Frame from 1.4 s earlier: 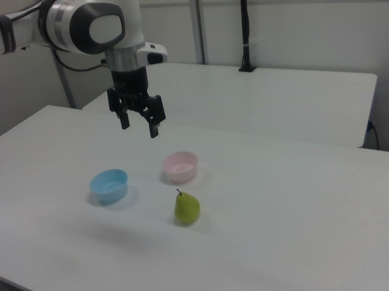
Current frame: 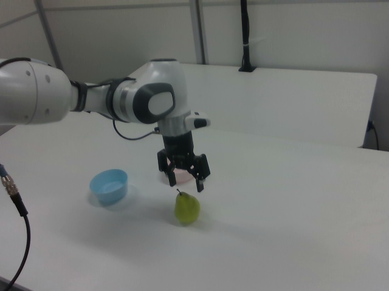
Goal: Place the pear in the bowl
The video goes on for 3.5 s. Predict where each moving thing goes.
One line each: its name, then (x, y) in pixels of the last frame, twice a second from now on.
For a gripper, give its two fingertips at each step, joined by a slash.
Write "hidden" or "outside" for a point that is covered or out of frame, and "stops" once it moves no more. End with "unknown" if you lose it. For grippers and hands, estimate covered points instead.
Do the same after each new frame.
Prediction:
green pear: (187, 209) (188, 209) (188, 209) (179, 178) (170, 151) (178, 160) (184, 163) (184, 163)
gripper: (200, 190)/(175, 185) (202, 207)/(177, 203) (196, 207)/(180, 205) (184, 169)/(167, 167) (176, 151)/(161, 149) (184, 161)/(170, 158) (188, 162)/(167, 158) (181, 135)/(158, 129)

